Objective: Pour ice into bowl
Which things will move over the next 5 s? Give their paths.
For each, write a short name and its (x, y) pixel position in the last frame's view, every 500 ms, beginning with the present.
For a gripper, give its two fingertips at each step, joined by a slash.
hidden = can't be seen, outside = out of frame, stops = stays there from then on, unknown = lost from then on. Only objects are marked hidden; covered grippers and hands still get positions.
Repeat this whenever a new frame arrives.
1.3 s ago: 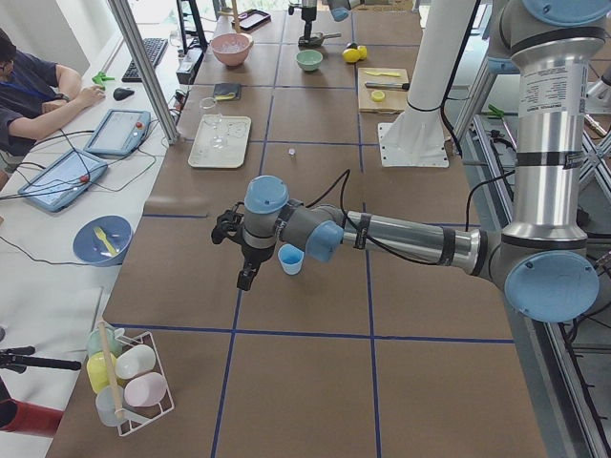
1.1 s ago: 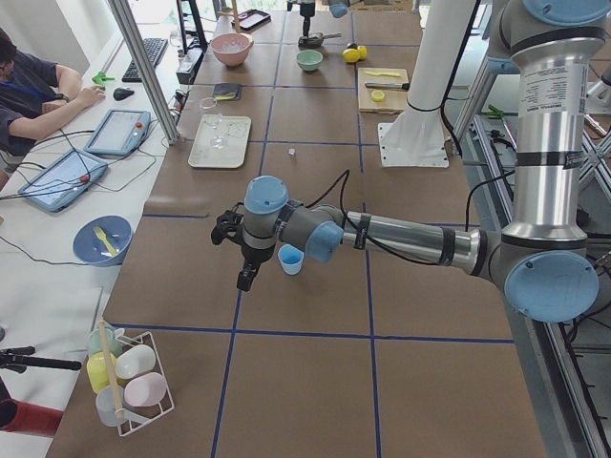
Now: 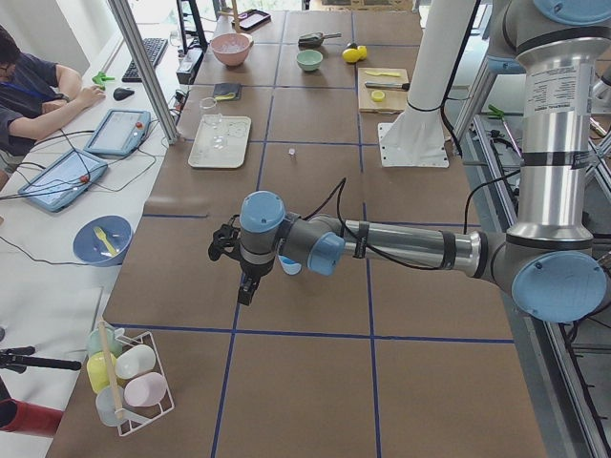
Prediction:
robot's left gripper: (248, 301)/(261, 272) (251, 320)/(263, 289) (257, 328)/(266, 294) (263, 337)/(272, 303) (264, 337)/(275, 304) (263, 336)/(274, 303) stops

